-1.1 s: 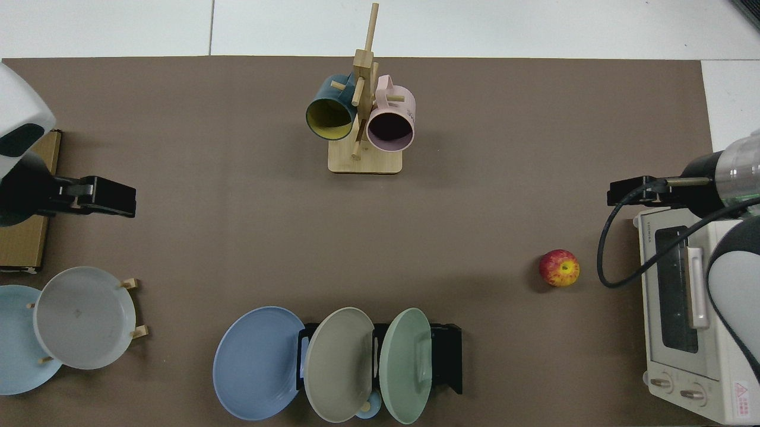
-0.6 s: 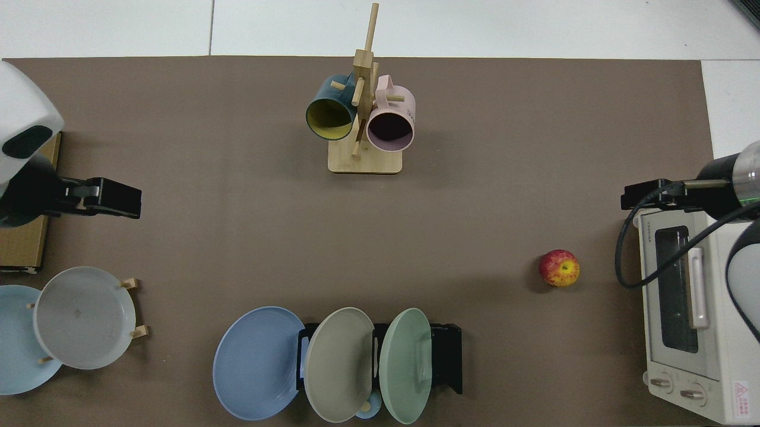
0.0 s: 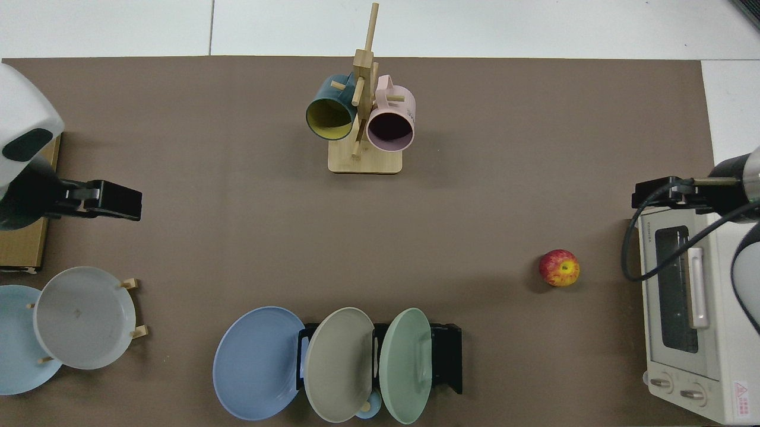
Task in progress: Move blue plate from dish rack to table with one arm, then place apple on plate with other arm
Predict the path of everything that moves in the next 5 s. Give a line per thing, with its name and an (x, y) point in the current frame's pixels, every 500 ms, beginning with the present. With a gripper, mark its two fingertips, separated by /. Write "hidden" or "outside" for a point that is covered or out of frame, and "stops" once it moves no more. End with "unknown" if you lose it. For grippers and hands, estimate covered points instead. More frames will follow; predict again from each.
blue plate: (259, 363) (259, 363) (259, 363) (259, 363) (259, 363) (260, 361) (245, 357) (232, 333) (253, 257) (308, 226) (336, 227)
red-yellow apple: (559, 268) (559, 268) (559, 268) (559, 268) (561, 266) (572, 255) (611, 225) (595, 213) (555, 210) (542, 212) (512, 216)
robot's left gripper: (135, 212)/(61, 211) (173, 272)/(107, 270) (222, 335)/(167, 330) (239, 353)/(191, 347) (238, 353)/(207, 349) (222, 351)/(217, 350) (204, 349)/(199, 348) (172, 328)/(168, 327) (196, 258)/(193, 258) (268, 225)/(266, 225) (293, 228)/(290, 228)
robot's right gripper: (694, 207)/(635, 202) (628, 233)/(575, 228) (585, 252)/(539, 248) (582, 262)/(538, 260) (573, 269)/(537, 267) (587, 254)/(552, 251) (628, 224)/(586, 219) (612, 215)/(572, 206) (573, 213)/(533, 200) (567, 213)/(528, 200) (534, 222)/(496, 206)

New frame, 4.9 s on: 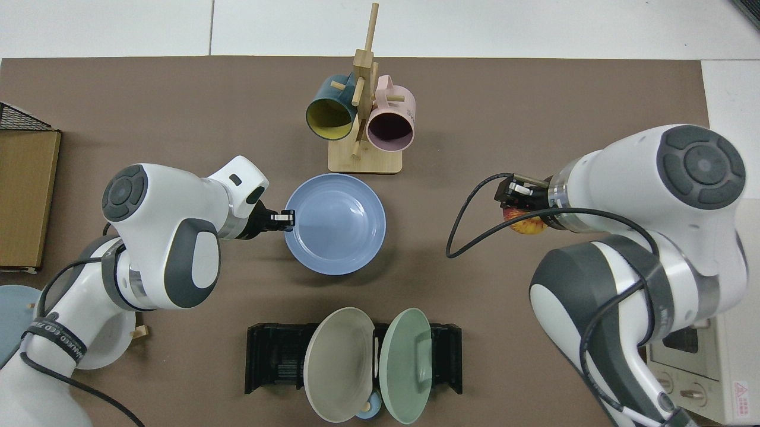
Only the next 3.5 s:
blue plate: (335, 224) (340, 236) stops
red-yellow apple: (525, 216) (474, 218) (433, 216) (401, 224) (374, 238) (361, 245) (350, 229) (334, 209)
robot's left gripper: (290, 225)/(287, 225) (295, 236)/(293, 236) (304, 237)/(290, 238) (282, 217)/(260, 217) (191, 219)/(149, 218) (151, 201)/(85, 197) (142, 210)/(75, 206) (119, 210)/(52, 210)
robot's right gripper: (544, 219)/(506, 203) (494, 224)/(458, 205) (452, 218)/(421, 198) (420, 230)/(388, 212) (393, 244)/(359, 231) (377, 250)/(345, 241) (374, 247)/(331, 237) (423, 224)/(379, 208)

